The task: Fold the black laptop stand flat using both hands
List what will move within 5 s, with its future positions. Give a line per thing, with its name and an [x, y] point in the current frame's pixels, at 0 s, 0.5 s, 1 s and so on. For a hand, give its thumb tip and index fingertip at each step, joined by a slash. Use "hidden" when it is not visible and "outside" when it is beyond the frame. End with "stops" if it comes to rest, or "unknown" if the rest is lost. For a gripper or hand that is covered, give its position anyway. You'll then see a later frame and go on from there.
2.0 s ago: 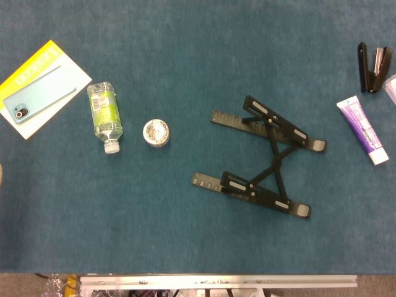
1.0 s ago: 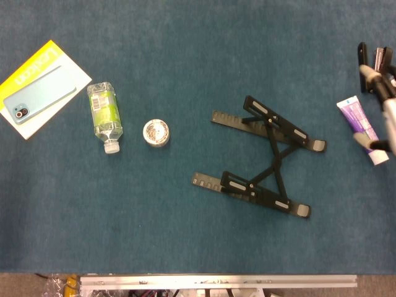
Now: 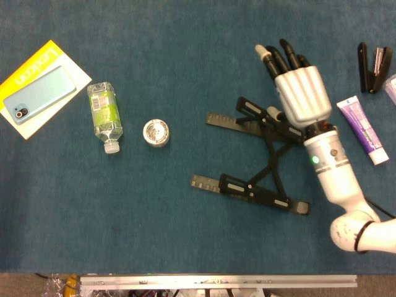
black laptop stand: [261, 158] [256, 158] [256, 158] [256, 158] [234, 149] [225, 146] [223, 145] [223, 145] [223, 145] [223, 144] [236, 131]
right robot hand: [269, 110]/[258, 48] [244, 101]/[231, 37] [282, 128]/[267, 67] [265, 132]/[244, 78] [241, 120]/[218, 65] [236, 118]/[213, 61] [219, 147]/[192, 88] [217, 179]/[184, 122] [197, 194]/[158, 146] [195, 182]/[159, 140] [232, 160]/[205, 118]

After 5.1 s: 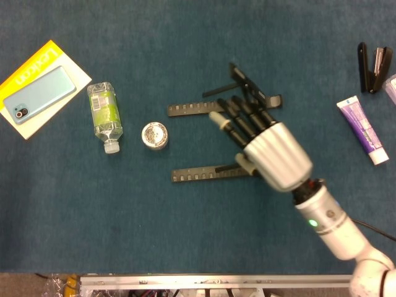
black laptop stand: [238, 129] [248, 126] [253, 126] [253, 127] [253, 127] [253, 127] [253, 127] [253, 127] [253, 127] [254, 127] [257, 127]
left robot hand: outside [6, 172]/[0, 121] [8, 171]/[1, 120] [14, 167]/[10, 116] [31, 164]/[34, 114] [27, 161]/[31, 112] [17, 159]/[20, 109] [11, 158]/[11, 108] [5, 158]/[4, 108] [1, 159]/[0, 109] outside
right robot hand: [238, 157]/[212, 115] [279, 156]/[262, 110] [294, 156]/[282, 109] [295, 158]/[284, 110] [285, 168]/[276, 114] [241, 181]/[230, 121] [208, 177]/[199, 116] [202, 159]/[196, 99] [202, 143]/[201, 84] [209, 136]/[210, 78] [223, 132]/[227, 77]

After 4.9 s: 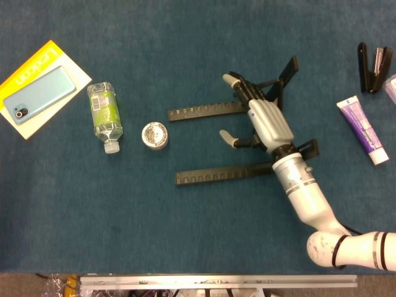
right robot hand: [222, 132]/[225, 77] [229, 133]/[233, 78] [225, 139]/[228, 85] [226, 138]/[229, 85] [230, 136]/[234, 83] [234, 133]/[242, 80] [217, 145]/[217, 90] [218, 161]/[209, 99] [255, 166]/[248, 99] [283, 164]/[282, 100] [262, 180]/[255, 117]

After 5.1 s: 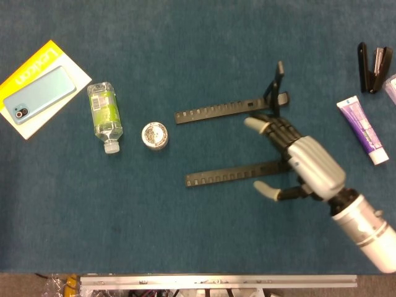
black laptop stand: [255, 131] [240, 139] [238, 140] [238, 140] [238, 140] [238, 140] [238, 140] [238, 140] [236, 144] [229, 161] [229, 161]
left robot hand: outside outside outside [48, 184]/[55, 132] [92, 199]/[108, 149] [133, 209]/[153, 161] [160, 213]/[181, 167] [170, 208]/[191, 162] [165, 207]/[185, 161] [166, 220]/[186, 172] [178, 225]/[200, 180]
right robot hand: [256, 184]/[247, 121] [223, 199]/[206, 138] [236, 184]/[221, 123] [243, 160]/[229, 98] [235, 144]/[221, 79] [241, 136]/[227, 72] [260, 137]/[247, 77] [264, 142]/[252, 85] [259, 147]/[249, 92] [251, 165]/[239, 110] [253, 164]/[242, 108]

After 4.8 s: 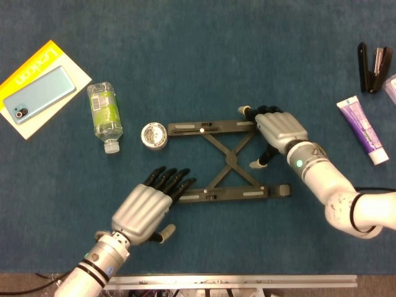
left robot hand: [173, 227]/[194, 180] [185, 223]/[209, 181] [194, 222]/[221, 181] [200, 215]/[226, 176] [204, 209]/[229, 170] [204, 204]/[229, 165] [202, 204]/[224, 165] [201, 204]/[222, 164] [201, 204]/[223, 161] [200, 200]/[223, 156] [201, 198]/[222, 152]
right robot hand: [251, 165]/[240, 110] [255, 163]/[244, 106] [260, 157]/[252, 100] [257, 153]/[252, 98] [254, 148]/[251, 99] [250, 149]/[246, 101] [247, 151]/[243, 104] [244, 153]/[240, 106] [242, 158]/[237, 111] [241, 164]/[235, 117] [239, 168]/[232, 121]

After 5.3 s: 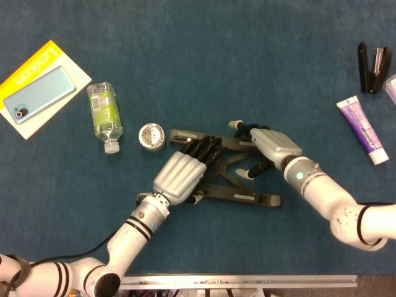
black laptop stand: [225, 168] [225, 167] [224, 165] [224, 167] [225, 170] [225, 170] [220, 169] [216, 166] stops
left robot hand: [202, 196]/[223, 148] [203, 193]/[225, 146] [200, 191]/[222, 142] [200, 189]/[222, 141] [204, 189]/[226, 142] [204, 188]/[226, 142] [197, 186]/[222, 142] [189, 179]/[212, 138] [182, 177]/[203, 144] [189, 179]/[207, 148] [196, 181]/[211, 152]
right robot hand: [238, 171]/[231, 124] [238, 170]/[232, 124] [239, 170]/[234, 123] [237, 173]/[233, 126] [234, 178]/[231, 132] [234, 166]/[232, 118] [246, 148]/[245, 97] [254, 145]/[254, 92] [258, 146]/[257, 93] [263, 147]/[261, 94] [267, 147]/[264, 94]

